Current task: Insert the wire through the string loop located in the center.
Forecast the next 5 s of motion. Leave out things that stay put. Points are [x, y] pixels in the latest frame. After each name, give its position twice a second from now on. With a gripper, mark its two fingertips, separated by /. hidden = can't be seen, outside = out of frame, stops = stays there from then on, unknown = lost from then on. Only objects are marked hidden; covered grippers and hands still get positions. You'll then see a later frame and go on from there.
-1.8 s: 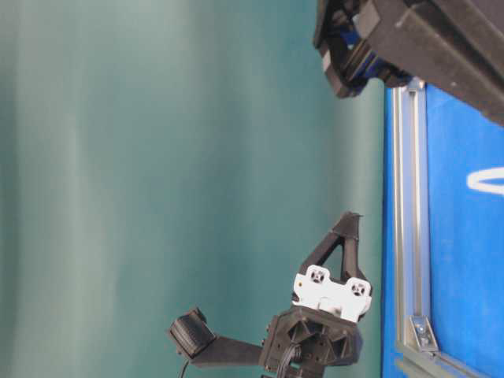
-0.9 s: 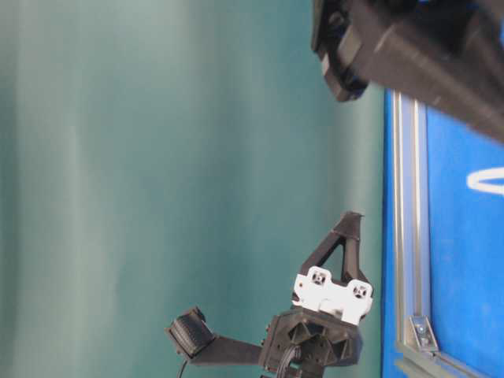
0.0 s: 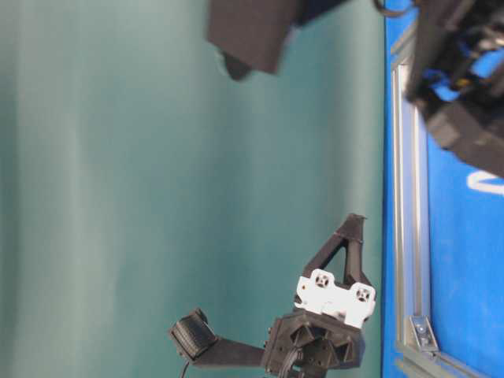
right gripper: [502, 217]/[502, 211] outside outside [502, 189]/[502, 184] [502, 189]/[502, 185] [502, 190]/[502, 185] [502, 190]/[502, 186] [502, 191]/[502, 187] [502, 193]/[502, 188] [502, 195]/[502, 191] outside

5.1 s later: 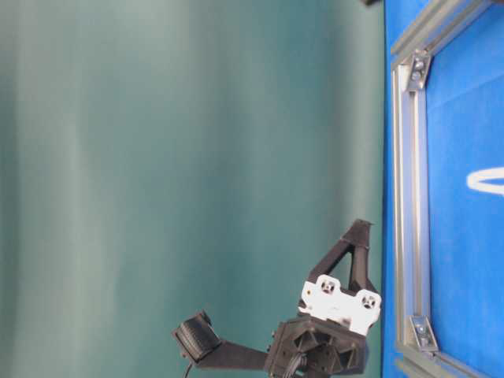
black USB cable: hidden hidden [495, 110] [490, 114] [490, 114] [491, 115] [493, 116] [495, 116] [497, 170] [499, 236] [499, 236]
left gripper: [368, 222]/[361, 220] [370, 225]/[364, 223] [371, 227]/[365, 224] [372, 228]/[365, 225] [372, 228]/[365, 225] [372, 228]/[365, 225] [372, 228]/[365, 225] [372, 228]/[365, 225] [372, 228]/[365, 225] [372, 228]/[365, 225] [402, 233]/[394, 230]
right gripper: outside outside [492, 41]/[484, 43] [484, 46]/[476, 48] [484, 46]/[476, 48] [485, 46]/[478, 49] [488, 47]/[480, 50] [491, 48]/[483, 51] [493, 102]/[486, 105] [495, 170]/[488, 173] [495, 170]/[488, 173]

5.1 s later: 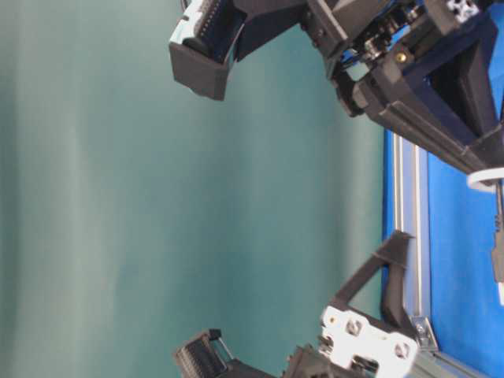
left gripper: [409, 235]/[400, 232] [457, 243]/[447, 237] [481, 246]/[460, 239] [487, 246]/[457, 239] [494, 247]/[458, 240] [500, 253]/[477, 244] [502, 258]/[498, 247] [502, 256]/[497, 246] [502, 257]/[501, 249] stops

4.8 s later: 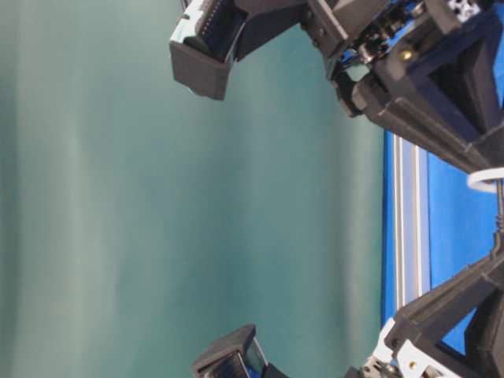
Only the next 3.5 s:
black USB cable: [500, 230] [501, 226] [500, 250] [499, 312] [498, 348] hidden hidden hidden
right gripper: [502, 168]/[486, 174] [502, 160]/[477, 177] [502, 156]/[473, 178] [502, 156]/[475, 177] [502, 156]/[477, 175] [502, 154]/[479, 173] [502, 152]/[471, 171] [502, 151]/[458, 169]

